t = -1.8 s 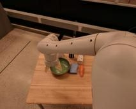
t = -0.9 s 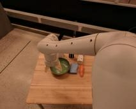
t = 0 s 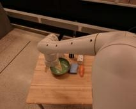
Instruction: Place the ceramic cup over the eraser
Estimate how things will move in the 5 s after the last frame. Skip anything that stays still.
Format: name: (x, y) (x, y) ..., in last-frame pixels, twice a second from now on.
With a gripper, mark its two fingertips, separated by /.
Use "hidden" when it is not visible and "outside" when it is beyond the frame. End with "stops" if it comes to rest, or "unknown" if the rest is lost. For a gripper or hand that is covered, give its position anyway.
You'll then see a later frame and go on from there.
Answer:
robot's right gripper: (47, 72)/(61, 70) (47, 71)/(60, 69) (46, 59)/(58, 54) (46, 55)/(58, 49) (55, 52)/(65, 46) (56, 50)/(65, 44) (57, 49)/(67, 43) (57, 47)/(67, 43) (53, 51)/(62, 46) (54, 53)/(62, 47) (57, 52)/(65, 46)

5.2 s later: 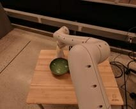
white ceramic cup: (60, 53) (60, 53) (60, 53) (61, 52) (55, 45) (53, 34) (58, 26) (71, 32) (73, 34) (71, 35) (72, 37)
robot's right gripper: (58, 52)/(66, 46) (57, 53)/(64, 47) (56, 53)/(62, 48) (59, 51)/(61, 50) (54, 43)/(54, 43) (49, 32)/(50, 31) (58, 20)/(59, 20) (71, 28)/(72, 27) (72, 30)/(73, 30) (72, 31)/(73, 31) (73, 34)/(74, 34)

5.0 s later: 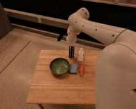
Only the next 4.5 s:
white ceramic cup: (72, 37) (71, 41) (72, 42) (72, 43) (72, 43) (72, 44) (73, 47) (72, 48) (72, 50) (71, 51)
robot's right gripper: (73, 34)/(74, 34) (73, 37)/(74, 37) (74, 39)/(74, 39) (74, 40)/(74, 40) (74, 40)/(75, 40) (74, 41)/(75, 41) (75, 44)/(75, 44) (73, 47)/(74, 47) (72, 48)/(72, 48) (69, 48)/(75, 48)

